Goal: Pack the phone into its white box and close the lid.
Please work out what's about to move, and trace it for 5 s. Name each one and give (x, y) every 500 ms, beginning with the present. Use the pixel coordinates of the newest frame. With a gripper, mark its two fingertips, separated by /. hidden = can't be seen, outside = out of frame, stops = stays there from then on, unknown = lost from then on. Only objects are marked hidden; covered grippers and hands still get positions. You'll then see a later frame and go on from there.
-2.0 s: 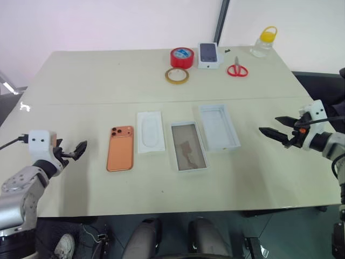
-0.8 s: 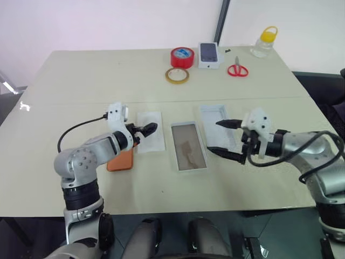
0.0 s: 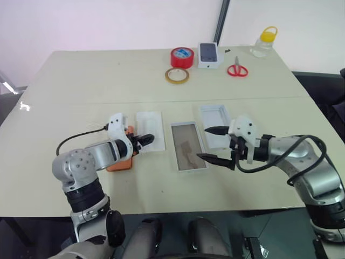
white insert tray: (150, 132) (150, 129) (148, 123) (144, 116) (142, 110) (146, 111) (161, 126) (164, 134) stops
white box base with brown interior: (189, 147) (189, 147) (189, 147) (188, 144) (176, 139) (163, 135) stops
left gripper: (154, 137)/(141, 141) (142, 138)/(141, 140) (139, 130)/(138, 132) (136, 124)/(134, 126) (133, 118)/(132, 120) (137, 119)/(136, 122) (150, 131)/(149, 134) (156, 135)/(154, 138) (149, 125)/(147, 127) (120, 135)/(105, 133) (112, 138)/(94, 141)
right gripper: (196, 154)/(204, 130) (194, 154)/(202, 130) (189, 166)/(194, 141) (184, 167)/(187, 157) (171, 162)/(173, 156) (163, 157)/(165, 145) (182, 147)/(186, 131) (183, 146)/(187, 130) (176, 138)/(181, 122) (160, 138)/(161, 134) (155, 135)/(156, 131)

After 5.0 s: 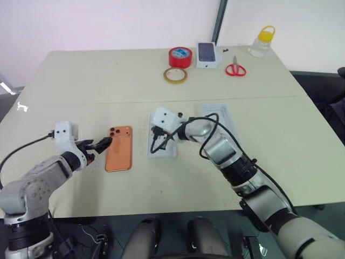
orange phone: (120, 148) (120, 148) (120, 148) (122, 146) (120, 147) (125, 143) (143, 124) (161, 127) (165, 131) (163, 133) (163, 134)
left gripper: (112, 138)/(94, 141) (116, 141)/(107, 146) (124, 144)/(112, 151) (125, 144)/(115, 152) (126, 148)/(121, 152) (127, 147)/(124, 149) (144, 127)/(142, 130) (162, 129)/(159, 132) (165, 134)/(163, 136) (168, 128)/(155, 133) (149, 125)/(142, 128)
right gripper: (155, 135)/(156, 131) (135, 151)/(136, 147) (133, 151)/(134, 148) (134, 151)/(134, 148) (133, 148)/(133, 145) (141, 141)/(142, 137) (173, 122)/(174, 120) (191, 129)/(192, 127) stops

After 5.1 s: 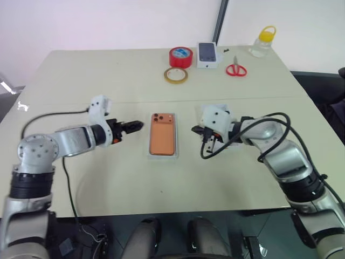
orange phone: (163, 134) (163, 134) (163, 135) (164, 135) (166, 135) (166, 135) (166, 135) (179, 138) (198, 144) (208, 150) (206, 151)
white box base with brown interior: (163, 135) (163, 135) (164, 136) (164, 136) (166, 136) (166, 136) (166, 136) (179, 139) (198, 145) (208, 151) (206, 152)
white box lid with orange phone picture: (222, 127) (222, 127) (222, 127) (222, 127) (222, 127) (222, 127) (222, 127) (224, 127) (229, 127) (231, 127) (233, 126)
left gripper: (144, 124)/(139, 126) (146, 135)/(140, 131) (143, 141)/(138, 137) (135, 149)/(130, 143) (129, 154)/(125, 148) (140, 147)/(136, 142) (150, 140)/(147, 136) (165, 145)/(163, 143) (185, 153)/(183, 151) (194, 159)/(191, 156) (190, 156)/(188, 154)
right gripper: (191, 129)/(192, 128) (183, 138)/(184, 135) (173, 137)/(174, 134) (162, 136)/(163, 133) (151, 135)/(153, 133) (166, 137)/(167, 134) (180, 138)/(182, 135) (192, 142)/(193, 139) (209, 148)/(210, 145) (219, 153)/(220, 151) (221, 152)/(222, 149)

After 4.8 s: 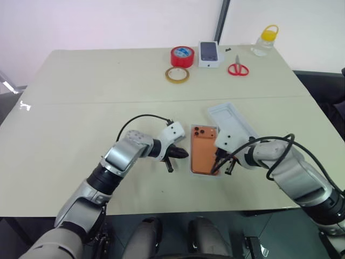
white box lid with orange phone picture: (233, 126) (233, 126) (233, 126) (234, 125) (234, 123) (192, 127) (176, 136) (180, 143) (187, 146) (192, 147) (202, 148)
left gripper: (189, 155)/(187, 153) (190, 156)/(188, 154) (182, 148)/(180, 146) (176, 146)/(174, 144) (176, 149)/(175, 147) (163, 134)/(161, 132) (160, 133)/(158, 131) (171, 138)/(169, 136) (179, 133)/(177, 132) (173, 140)/(171, 138) (184, 150)/(182, 149)
right gripper: (217, 156)/(218, 153) (227, 146)/(228, 143) (227, 141)/(235, 136) (225, 139)/(234, 134) (221, 131)/(224, 130) (186, 133)/(188, 132) (172, 136)/(174, 135) (186, 133)/(188, 132) (216, 128)/(218, 126) (213, 134)/(215, 132) (216, 137)/(218, 135)

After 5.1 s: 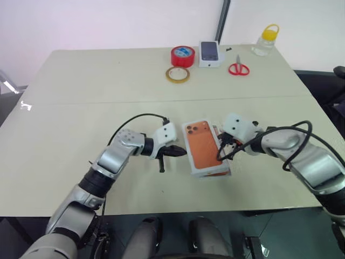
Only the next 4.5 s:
white box lid with orange phone picture: (205, 148) (209, 148) (211, 149) stops
left gripper: (188, 153)/(185, 151) (191, 152)/(189, 150) (194, 153)/(191, 152) (194, 154)/(192, 153) (194, 153)/(191, 152) (193, 152)/(190, 150) (176, 135)/(174, 133) (199, 137)/(197, 136) (169, 127)/(167, 125) (116, 125)/(114, 124)
right gripper: (217, 138)/(219, 135) (223, 143)/(224, 140) (226, 146)/(227, 143) (227, 147)/(228, 144) (227, 148)/(228, 145) (227, 149)/(228, 147) (233, 148)/(235, 146) (224, 163)/(226, 161) (230, 141)/(231, 140) (239, 113)/(240, 111)

